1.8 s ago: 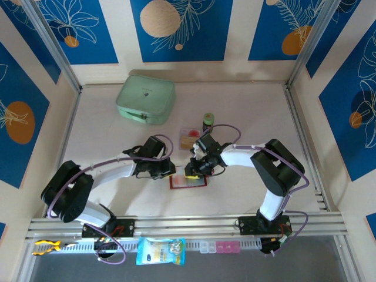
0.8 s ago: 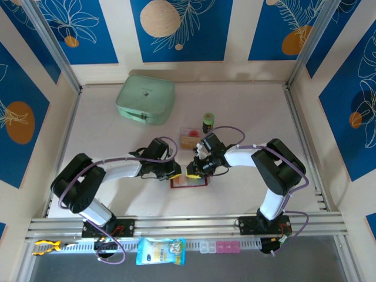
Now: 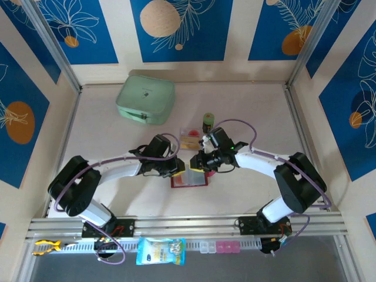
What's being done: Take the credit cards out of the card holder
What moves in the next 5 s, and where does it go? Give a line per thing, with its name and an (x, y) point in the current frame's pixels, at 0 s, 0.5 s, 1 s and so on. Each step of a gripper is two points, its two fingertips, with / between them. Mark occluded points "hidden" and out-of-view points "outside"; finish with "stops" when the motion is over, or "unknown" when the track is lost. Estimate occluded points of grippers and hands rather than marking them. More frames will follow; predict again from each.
robot's left gripper: (182, 167)/(185, 166) (191, 164)/(193, 163) (202, 164)/(204, 163) (199, 164)/(202, 163) (180, 164)/(182, 163) (173, 171)/(174, 171) stops
robot's right gripper: (194, 161)/(198, 162) (201, 157)/(205, 158) (207, 156)/(211, 158) (209, 157)/(212, 159) (201, 163)/(204, 164) (193, 165)/(195, 166) (195, 168)/(196, 168) (193, 168)/(195, 168) (190, 167)/(193, 168) (187, 168)/(190, 169) (188, 165)/(191, 166)

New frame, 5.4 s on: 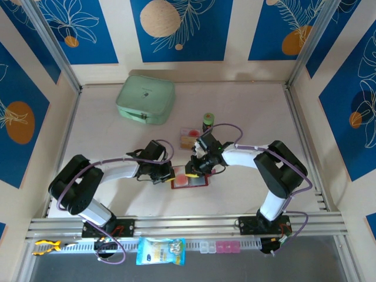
white card with red circles: (181, 176) (181, 176) (181, 176) (183, 176) (190, 175) (192, 174) (192, 175) (192, 174) (195, 164) (198, 147) (196, 133)
robot's right gripper: (190, 168)/(193, 168) (190, 168)/(192, 169) (190, 169)/(191, 170) (193, 167)/(193, 167) (200, 165)/(200, 165) (199, 164)/(200, 164) (198, 166)/(200, 166) (199, 165)/(200, 165) (202, 157)/(202, 157) (208, 139)/(208, 139) (206, 127)/(206, 127)

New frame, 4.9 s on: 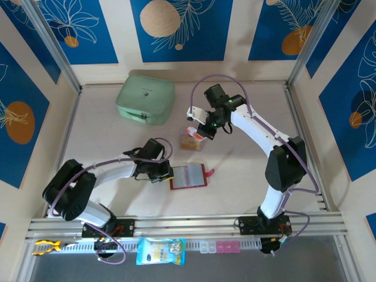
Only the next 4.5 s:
white card with red circles: (196, 134) (193, 129) (190, 126) (190, 127) (192, 128) (191, 131) stops
robot's left gripper: (171, 172)/(172, 171) (169, 168)/(170, 167) (168, 166)/(169, 166) (166, 167)/(166, 166) (163, 168)/(164, 168) (158, 168)/(160, 167) (132, 149)/(151, 146) (101, 145)/(122, 143) (103, 135)/(124, 133) (106, 134)/(127, 133)
robot's right gripper: (206, 128)/(206, 127) (204, 123)/(204, 123) (201, 121)/(201, 121) (201, 121)/(201, 121) (202, 123)/(202, 122) (204, 121)/(205, 117) (214, 130)/(229, 118) (244, 137)/(263, 139) (244, 131)/(263, 133) (245, 128)/(264, 131)

